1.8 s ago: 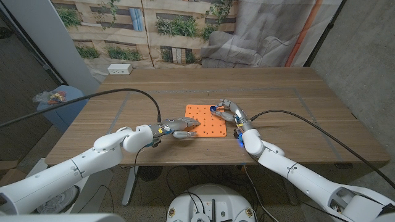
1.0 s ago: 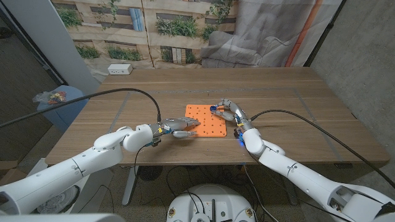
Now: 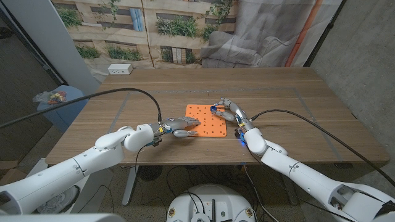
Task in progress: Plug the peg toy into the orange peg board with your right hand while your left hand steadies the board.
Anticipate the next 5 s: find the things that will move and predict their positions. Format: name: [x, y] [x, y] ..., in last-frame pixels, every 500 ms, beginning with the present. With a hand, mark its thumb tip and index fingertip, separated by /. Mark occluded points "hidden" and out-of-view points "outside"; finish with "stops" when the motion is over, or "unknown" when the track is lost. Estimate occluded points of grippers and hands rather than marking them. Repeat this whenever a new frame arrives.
right robot hand: [212, 112]/[214, 105] [212, 112]/[214, 104] [212, 111]/[214, 102] [212, 109]/[215, 100] [212, 108]/[215, 97] [212, 107]/[215, 94] [211, 106]/[214, 93] [209, 108]/[210, 94] [208, 111]/[208, 98] [209, 115]/[209, 103] [209, 117]/[210, 106]

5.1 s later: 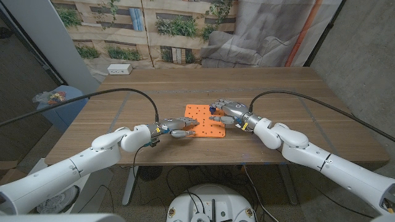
right robot hand: [209, 118]/[210, 106] [209, 119]/[210, 108] [209, 119]/[210, 109] [208, 119]/[209, 109] [207, 119]/[209, 109] [207, 118]/[209, 109] [206, 117]/[208, 109] [207, 110]/[208, 103] [211, 103]/[212, 96] [215, 95]/[215, 89] [221, 89]/[222, 85]

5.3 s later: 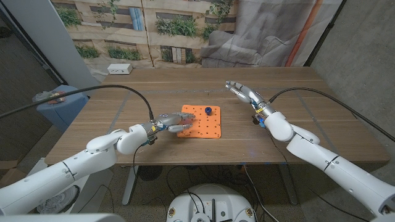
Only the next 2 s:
left robot hand: [192, 125]/[195, 117] [190, 115]/[191, 107] [181, 105]/[181, 96] [172, 98]/[171, 92] [166, 93]/[165, 89]
right robot hand: [225, 86]/[226, 82] [232, 82]/[233, 79] [238, 80]/[238, 77] [241, 86]/[241, 79] [243, 89]/[242, 80]

